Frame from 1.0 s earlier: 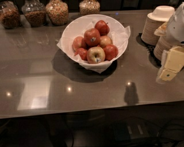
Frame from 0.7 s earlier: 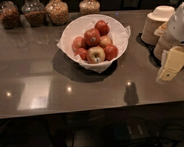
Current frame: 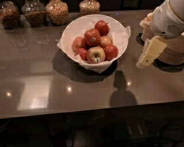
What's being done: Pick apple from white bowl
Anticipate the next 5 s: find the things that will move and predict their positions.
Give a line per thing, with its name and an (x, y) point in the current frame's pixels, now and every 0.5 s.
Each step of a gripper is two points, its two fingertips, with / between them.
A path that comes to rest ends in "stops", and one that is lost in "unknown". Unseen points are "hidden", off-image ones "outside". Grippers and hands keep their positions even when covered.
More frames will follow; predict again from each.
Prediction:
robot gripper: (139, 67)/(141, 24) (129, 60)/(133, 21) (118, 53)/(124, 16) (108, 49)/(116, 13) (102, 46)/(109, 13) (97, 45)/(104, 14) (92, 42)/(98, 17) (90, 40)/(94, 21) (89, 39)/(93, 22) (88, 42)/(92, 24) (88, 44)/(91, 26)

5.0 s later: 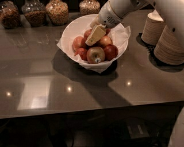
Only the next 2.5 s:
red apple with sticker: (92, 37) (92, 38) (92, 37) (92, 37) (93, 35) (94, 32)
robot gripper: (88, 44)/(91, 26) (88, 45)/(91, 29) (89, 44)/(91, 29) (89, 44)/(92, 29) (90, 42)/(93, 26) (91, 40)/(93, 24)

